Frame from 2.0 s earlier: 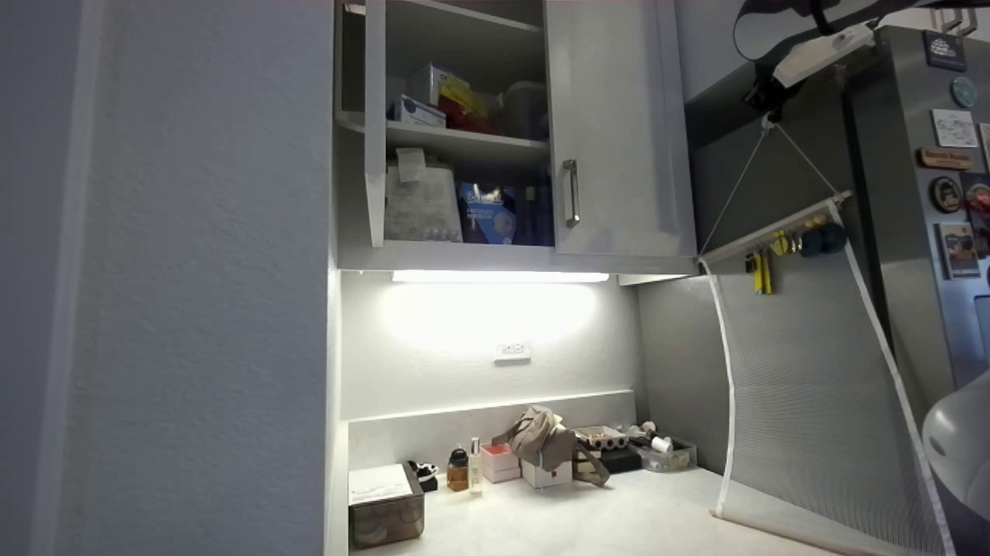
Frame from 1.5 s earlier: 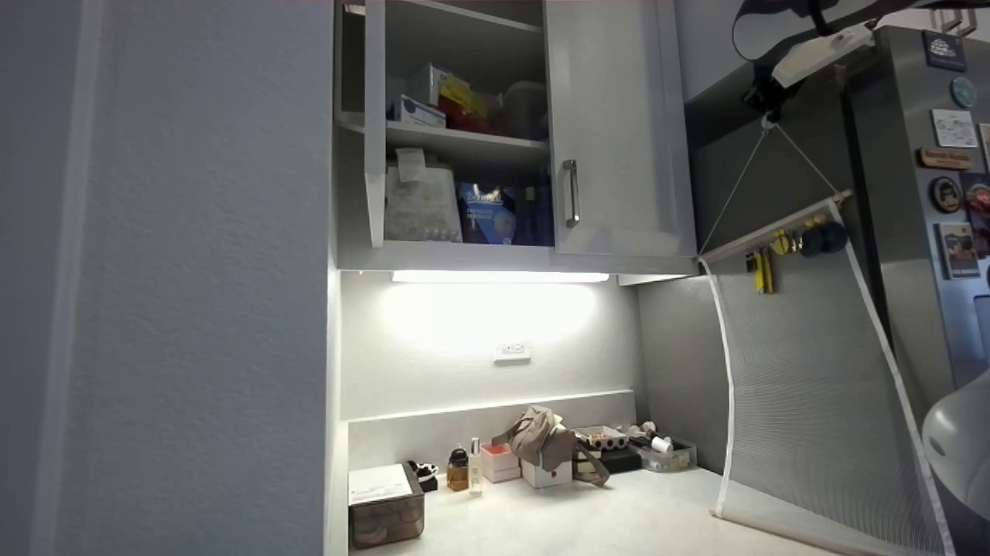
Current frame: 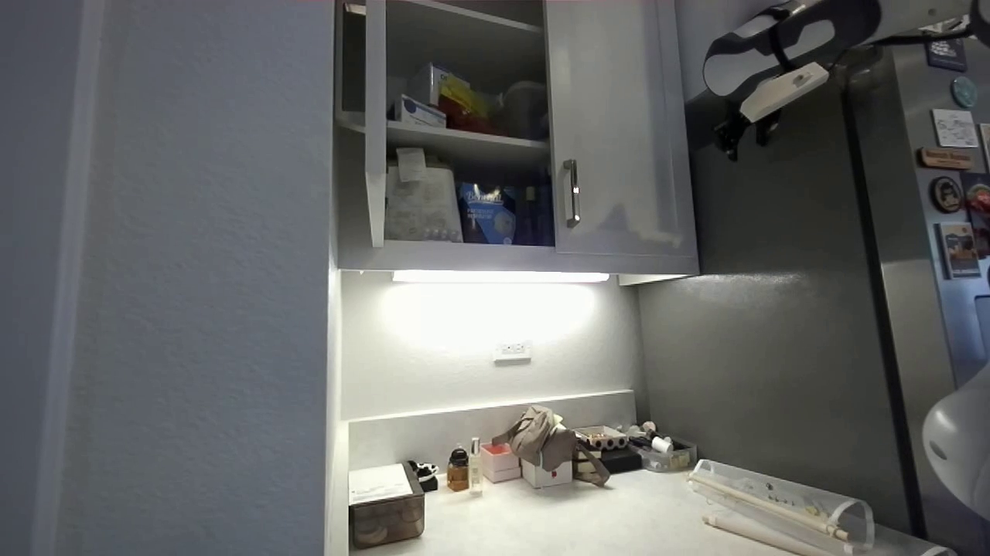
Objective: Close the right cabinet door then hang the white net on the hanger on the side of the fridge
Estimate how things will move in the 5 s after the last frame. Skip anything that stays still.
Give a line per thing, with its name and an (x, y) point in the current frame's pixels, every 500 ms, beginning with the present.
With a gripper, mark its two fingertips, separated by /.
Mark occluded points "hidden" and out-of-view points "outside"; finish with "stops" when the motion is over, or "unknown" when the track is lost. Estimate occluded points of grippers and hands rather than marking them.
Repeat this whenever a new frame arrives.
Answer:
gripper: (759, 144)/(734, 158) (729, 165)/(694, 179) (700, 187)/(668, 196) (709, 182)/(677, 191) (707, 183)/(676, 191) (701, 162)/(668, 173) (723, 132)/(701, 141) (719, 129)/(718, 130) (729, 136)/(729, 136) (735, 136)/(735, 136) (743, 138)/(743, 138)

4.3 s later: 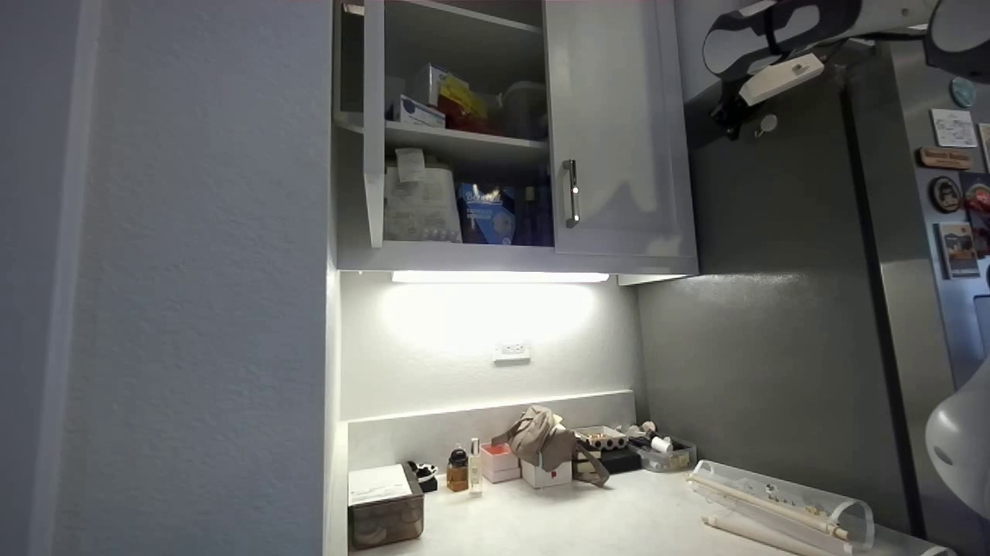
gripper: (732, 137)/(732, 137) (741, 137)/(741, 137) (745, 140)/(744, 140) (744, 137)/(743, 138) (747, 129)/(746, 129) (752, 131)/(751, 131) (756, 138)/(756, 138) (755, 144)/(755, 144) (754, 150)/(754, 150) (734, 152)/(734, 152) (704, 176)/(704, 177)

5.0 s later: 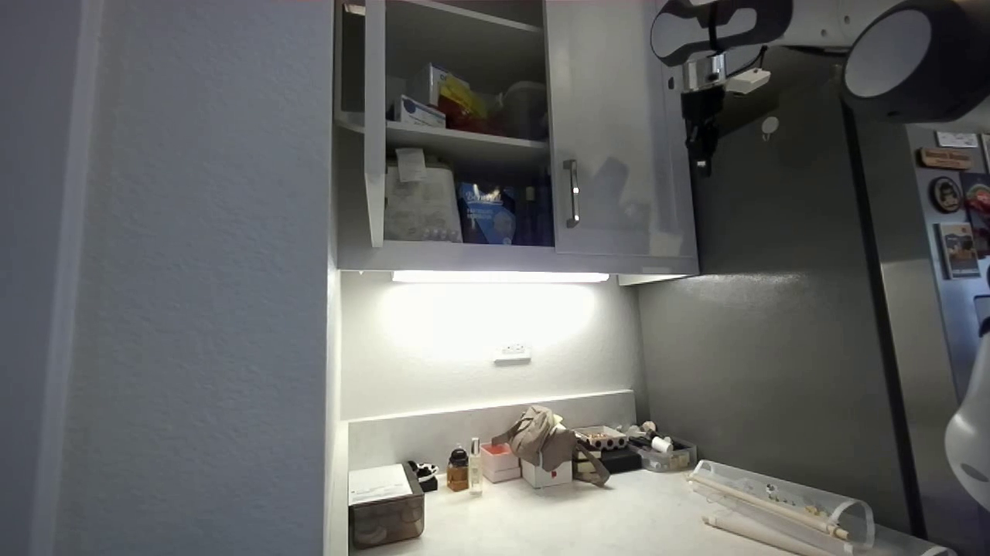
gripper: (704, 176)/(704, 177) (707, 204)/(702, 207) (718, 214)/(701, 223) (731, 236)/(713, 247) (735, 252)/(719, 262) (735, 252)/(718, 263) (736, 274)/(720, 284) (735, 303)/(721, 315) (718, 339)/(706, 353) (712, 369)/(702, 385) (715, 391)/(706, 407)

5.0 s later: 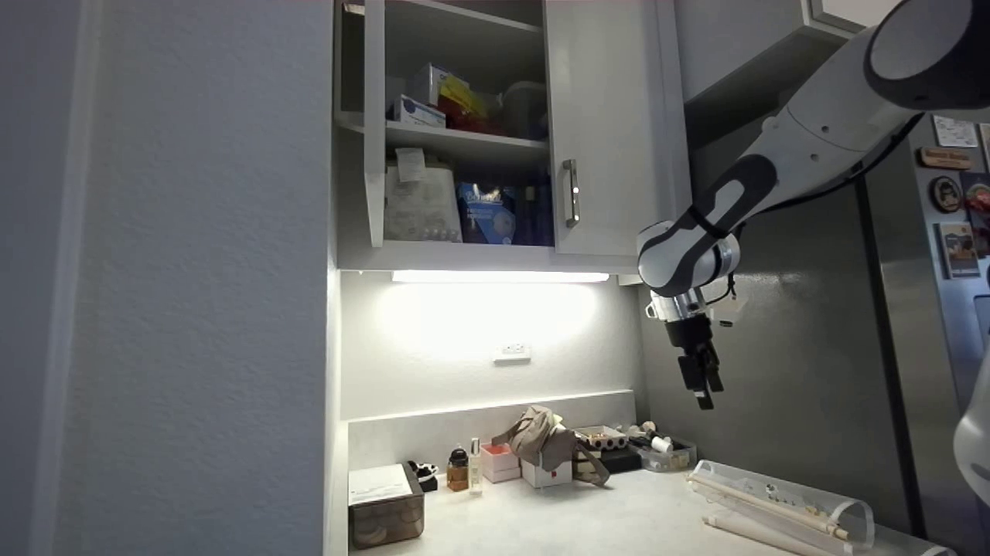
gripper: (715, 391)/(706, 407) (724, 412)/(721, 429) (723, 429)/(721, 449) (720, 447)/(719, 469) (721, 462)/(723, 484) (723, 468)/(725, 491) (721, 476)/(724, 498) (721, 482)/(724, 504) (722, 494)/(723, 506) (717, 493)/(717, 494) (723, 460)/(723, 461)

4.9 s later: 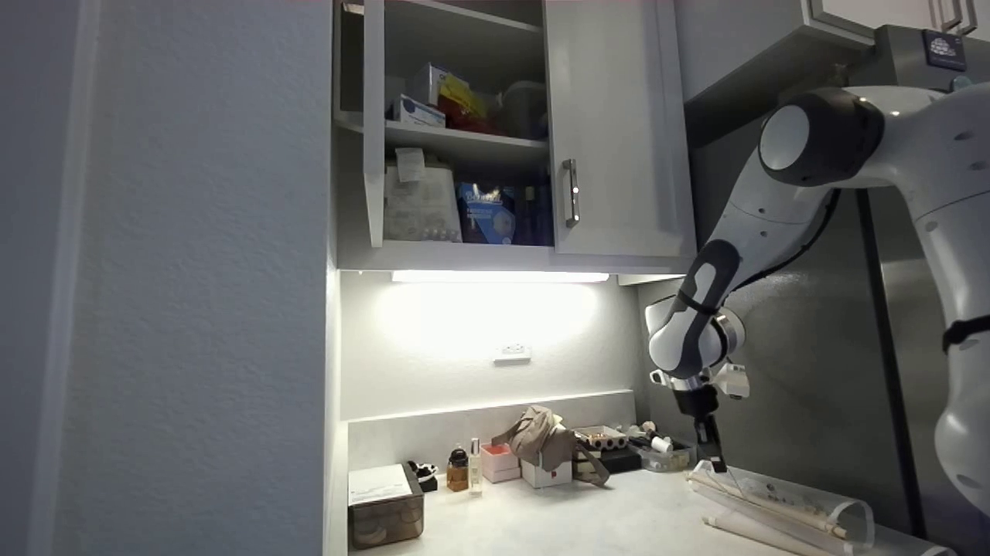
white mesh net with wooden rods: (797, 514) (795, 513) (787, 502) (779, 490) (786, 478) (793, 466) (790, 432) (775, 405) (766, 397) (795, 388) (791, 387)
gripper: (720, 469)/(720, 469) (744, 397)/(744, 397) (737, 338)/(736, 339) (726, 300)/(725, 301) (722, 257)/(721, 257) (723, 216)/(723, 216) (732, 190)/(732, 190) (736, 167)/(735, 167) (757, 142)/(756, 142) stops

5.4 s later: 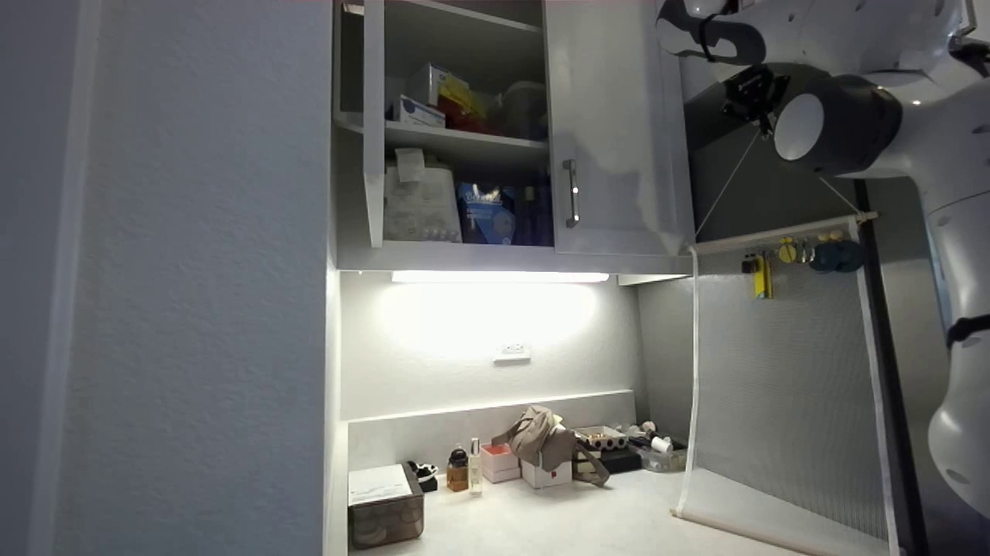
white mesh net with wooden rods: (787, 386) (788, 383) (788, 380) (790, 377) (808, 379) (816, 379) (813, 378) (807, 378) (803, 380) stops
gripper: (767, 132)/(766, 132) (771, 127)/(770, 127) (765, 128)/(764, 129) (754, 127)/(753, 128) (740, 136)/(739, 137) (744, 138)/(743, 138) (744, 131)/(743, 132) (747, 125)/(746, 125) (759, 135)/(758, 135) stops

